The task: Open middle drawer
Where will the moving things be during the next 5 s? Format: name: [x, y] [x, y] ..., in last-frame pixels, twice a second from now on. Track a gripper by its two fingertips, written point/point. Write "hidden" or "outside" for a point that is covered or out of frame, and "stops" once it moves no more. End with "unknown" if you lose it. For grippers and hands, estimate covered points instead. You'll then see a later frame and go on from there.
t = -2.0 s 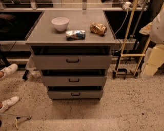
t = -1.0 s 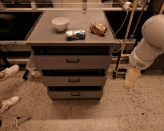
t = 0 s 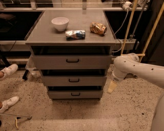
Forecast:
robot gripper: [113, 73]/[109, 93] [110, 74]/[106, 94] [103, 76]/[99, 97] [100, 75]/[95, 96] [97, 74]/[92, 94] [95, 73]/[89, 93] [94, 73]/[88, 93] [93, 72]/[86, 92] [92, 73]/[85, 90] [91, 74]/[87, 84] [91, 75]/[87, 83]

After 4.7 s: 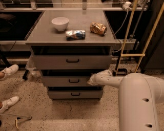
gray drawer with black handle: [74, 78] [74, 79] [74, 79] [74, 80] [74, 80] [74, 80] [74, 81] [74, 82] stops
robot gripper: [91, 75]/[87, 82] [91, 76]/[87, 83] [90, 76]/[88, 83] [90, 77]/[88, 84] [91, 78]/[88, 85] [91, 78]/[88, 85] [91, 80]/[88, 87] [90, 82]/[88, 88] [90, 83]/[88, 89] [91, 84]/[89, 90] [91, 85]/[89, 90]

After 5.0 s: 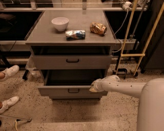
robot gripper: [91, 85]/[89, 90] [91, 85]/[90, 91] [91, 86]/[90, 92] [91, 87]/[90, 92] [91, 87]/[90, 93] [91, 88]/[90, 93] [91, 88]/[90, 94] [92, 89]/[91, 94] [93, 90]/[92, 95] stops

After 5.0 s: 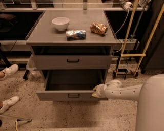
gray drawer with black handle: [74, 86] [73, 86] [73, 86] [73, 87] [73, 87] [73, 88] [73, 88] [73, 89] stops
robot gripper: [93, 90]/[92, 95] [93, 90]/[92, 96] [93, 91]/[92, 96] [93, 91]/[92, 97] [93, 92]/[92, 98] [94, 93]/[92, 99] [94, 94]/[93, 100] [95, 95]/[93, 101] [95, 97]/[94, 103] [95, 97]/[94, 103] [96, 98]/[94, 104]

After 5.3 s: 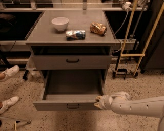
robot gripper: [96, 99]/[94, 105] [96, 99]/[94, 105] [96, 101]/[95, 106] [96, 102]/[95, 108] [96, 102]/[95, 108] [96, 102]/[95, 108] [96, 102]/[95, 108] [100, 98]/[95, 111] [104, 94]/[95, 114] [111, 88]/[99, 113] [126, 77]/[109, 103]

